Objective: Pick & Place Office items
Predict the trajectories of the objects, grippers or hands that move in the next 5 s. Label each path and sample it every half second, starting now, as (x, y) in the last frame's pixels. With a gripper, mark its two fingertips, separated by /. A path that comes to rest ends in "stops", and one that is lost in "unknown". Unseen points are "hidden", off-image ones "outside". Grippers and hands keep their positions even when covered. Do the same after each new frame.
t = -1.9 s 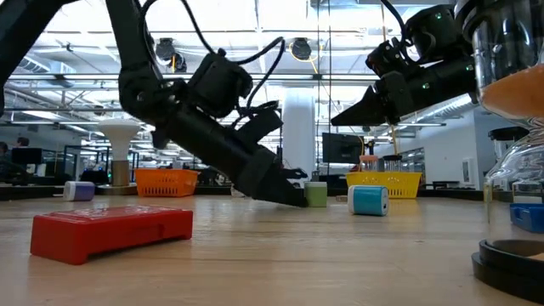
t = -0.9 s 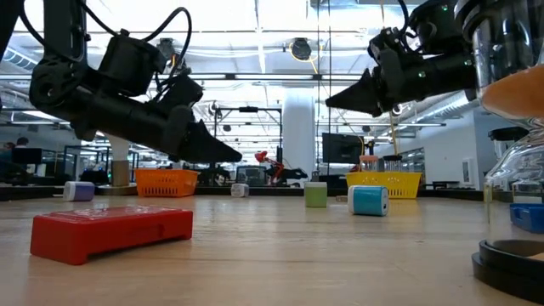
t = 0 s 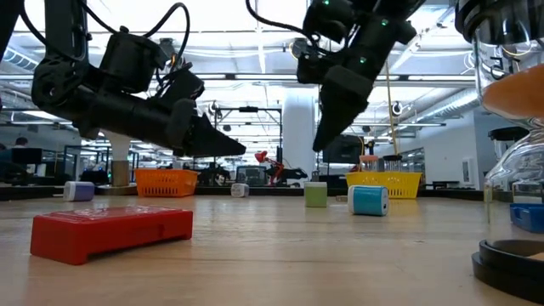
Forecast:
green USB charger: (315, 195) (315, 195) (315, 195) (330, 182) (405, 120) (466, 70) hidden hidden hidden hidden hidden
robot's right gripper: (324, 147)/(324, 149) (327, 177)/(323, 175) (327, 186)/(323, 183) (328, 191)/(326, 189) (356, 121)/(359, 126) (506, 51)/(508, 66) outside outside outside outside outside

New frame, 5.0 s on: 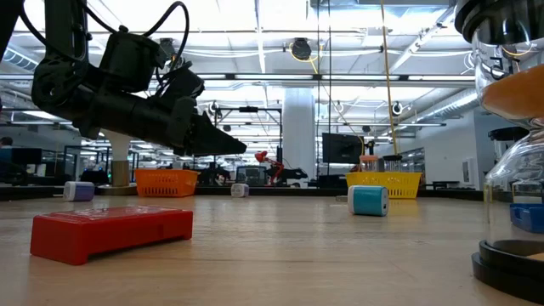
robot's left gripper: (244, 148)/(245, 147) (244, 148)/(245, 147) (244, 148)/(245, 147) (247, 144)/(248, 142) (249, 123)/(250, 120) (249, 124)/(249, 123) (251, 118)/(250, 116) (239, 114)/(239, 112) (173, 123)/(172, 121) (136, 141)/(134, 138) (87, 137)/(91, 138)
robot's right gripper: outside outside outside outside (440, 53)/(439, 54) (388, 47)/(388, 47) (382, 50)/(382, 51) stops

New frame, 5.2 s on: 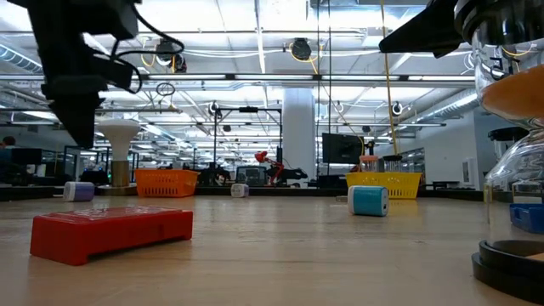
purple USB charger: (79, 191) (79, 191) (91, 191) (105, 190) (120, 189) (175, 188) (230, 188) (224, 195) stops
robot's left gripper: (81, 145)/(85, 148) (76, 156)/(84, 158) (75, 172)/(87, 177) (62, 193)/(74, 198) (112, 193)/(118, 193) (218, 164)/(220, 156) (227, 197)/(231, 192) (211, 204)/(217, 196) (210, 196)/(204, 185) (219, 151)/(206, 150) (235, 168)/(208, 174)

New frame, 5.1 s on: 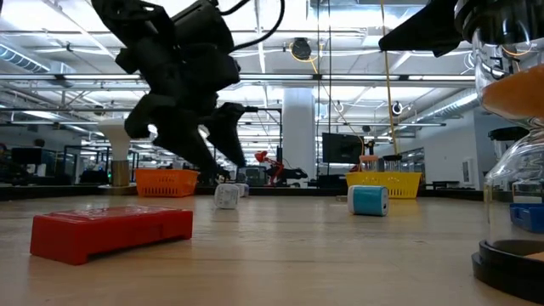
purple USB charger: (226, 196) (226, 196) (227, 196) (228, 197) (225, 196) (227, 195) (227, 197) (238, 176) (253, 154) (260, 157) (278, 154)
robot's left gripper: (241, 165)/(215, 172) (237, 190)/(210, 199) (218, 200)/(193, 205) (239, 187)/(212, 196) (222, 200)/(204, 204) (227, 198)/(210, 200) (236, 194)/(226, 193) (242, 199)/(237, 201) (256, 149)/(253, 147) (265, 153)/(264, 150) (283, 158)/(279, 149)
robot's right gripper: (382, 49)/(382, 49) (381, 48)/(381, 48) (381, 48)/(381, 48) (381, 48)/(381, 48) (381, 47)/(381, 47) (381, 47)/(381, 47) (381, 47)/(381, 47) (379, 42)/(379, 43) (365, 8)/(365, 9) (312, 115)/(313, 117) (308, 151)/(301, 143)

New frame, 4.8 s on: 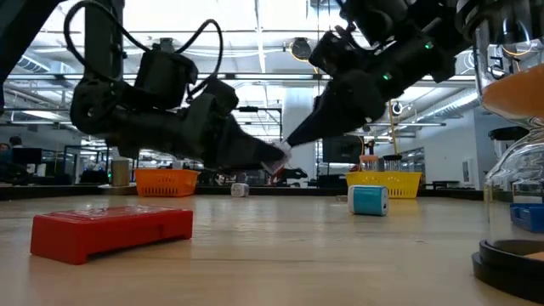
purple USB charger: (275, 156) (281, 150) (280, 145) (310, 152) (357, 168) (396, 187) (399, 192) stops
robot's left gripper: (280, 161)/(279, 155) (289, 155)/(285, 145) (289, 151)/(284, 139) (285, 152)/(273, 132) (251, 164)/(247, 157) (253, 161)/(252, 159) (256, 147)/(256, 147) (238, 141)/(238, 141) stops
robot's right gripper: (301, 142)/(299, 141) (301, 150)/(290, 137) (297, 144)/(288, 136) (302, 148)/(294, 141) (370, 167)/(368, 166) (405, 180)/(403, 178) (407, 180)/(404, 176) (396, 134)/(402, 135) (396, 151)/(402, 151) (402, 170)/(406, 169) (403, 186)/(404, 185)

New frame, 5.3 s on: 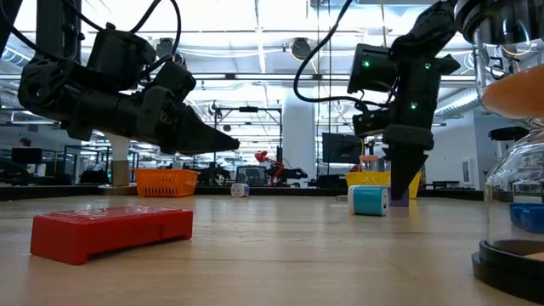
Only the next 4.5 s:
purple USB charger: (398, 194) (405, 139) hidden hidden hidden hidden hidden hidden hidden hidden
robot's right gripper: (402, 190)/(403, 189) (404, 137)/(408, 140) (509, 56)/(512, 68) outside outside outside outside outside outside outside

